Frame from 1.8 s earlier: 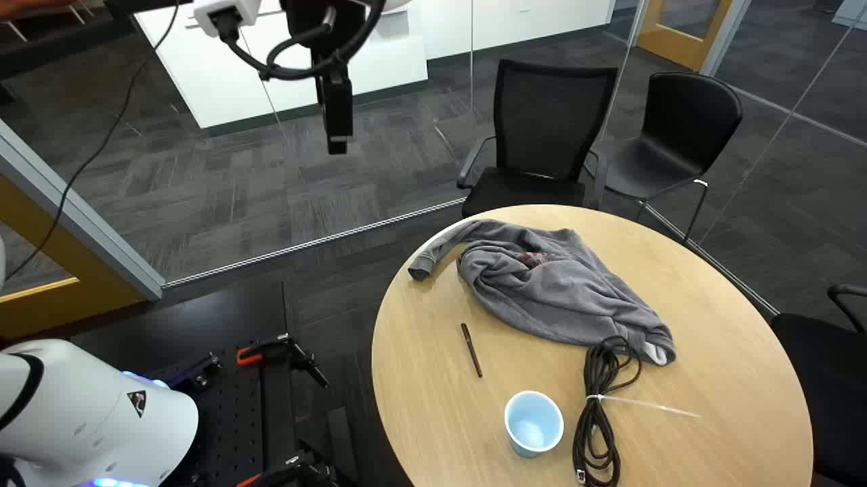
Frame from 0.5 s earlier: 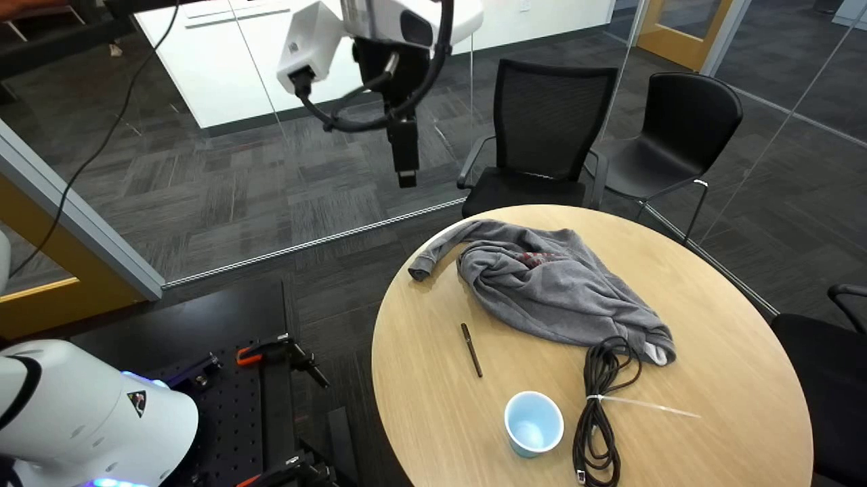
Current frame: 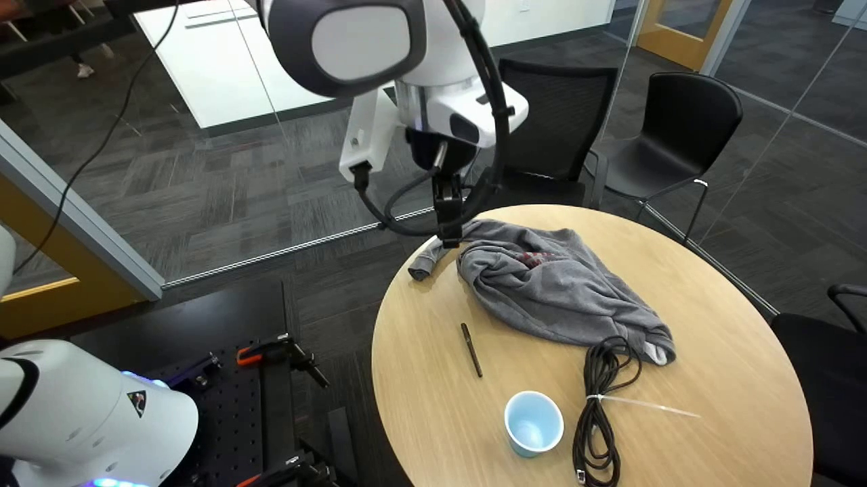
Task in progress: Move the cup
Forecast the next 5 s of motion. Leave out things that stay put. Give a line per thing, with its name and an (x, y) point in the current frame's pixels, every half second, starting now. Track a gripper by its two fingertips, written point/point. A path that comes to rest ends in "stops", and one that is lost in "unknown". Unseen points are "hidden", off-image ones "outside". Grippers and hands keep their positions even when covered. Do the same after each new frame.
gripper: (453, 241)/(448, 198) (469, 301)/(464, 256) (483, 357)/(478, 306) (492, 367)/(486, 316) (500, 370)/(491, 319) (526, 388)/(510, 340) (528, 400)/(511, 353) (527, 410)/(510, 362) (528, 411)/(513, 368) (526, 399)/(521, 383) (529, 393)/(528, 390)

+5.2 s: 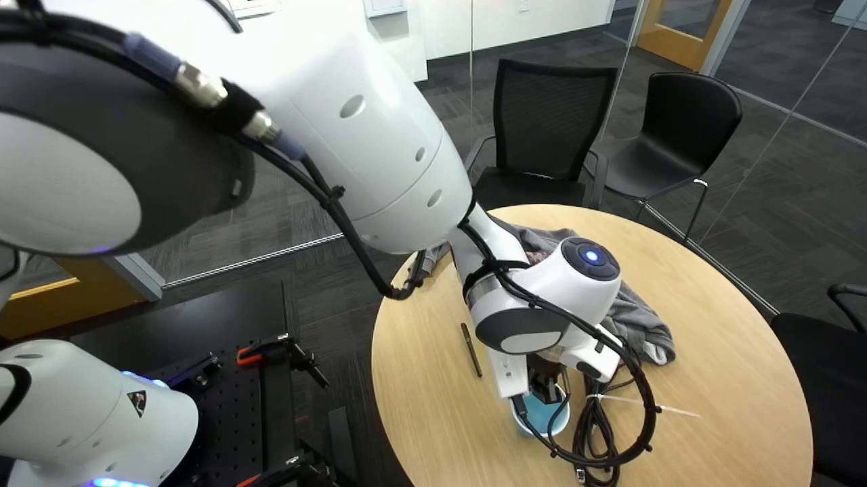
blue plastic cup: (540, 407) (525, 374) (513, 350) (501, 327) (497, 317) (478, 280) (450, 266) (439, 267) (434, 273) (434, 277) (442, 277)
gripper: (530, 388)/(529, 386) (518, 354)/(517, 351) (496, 321)/(495, 319) (484, 304)/(483, 302) (484, 303)/(482, 302) (463, 269)/(461, 269) (433, 256)/(431, 255) (418, 260)/(416, 260) (412, 267)/(410, 266) (420, 270)/(418, 269) (430, 270)/(426, 269)

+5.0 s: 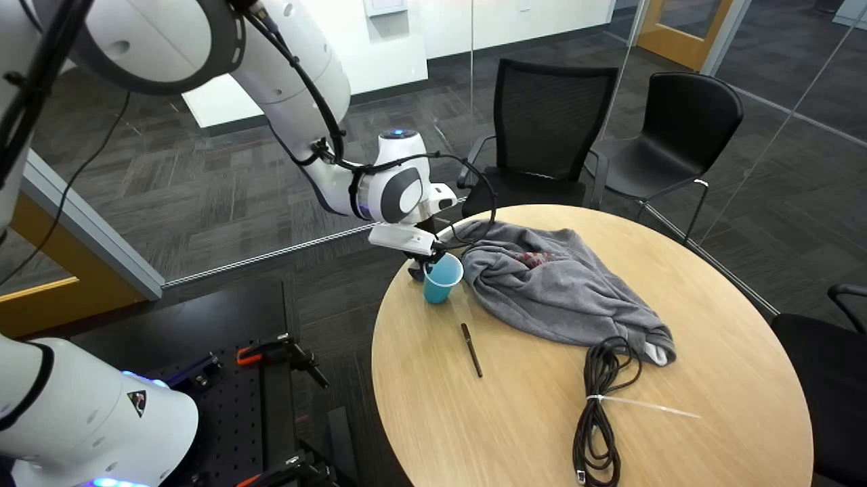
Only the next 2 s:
gripper: (430, 270)/(426, 269) (441, 267)/(419, 263) (445, 259)/(414, 253) (448, 254)/(417, 246) (456, 257)/(426, 245)

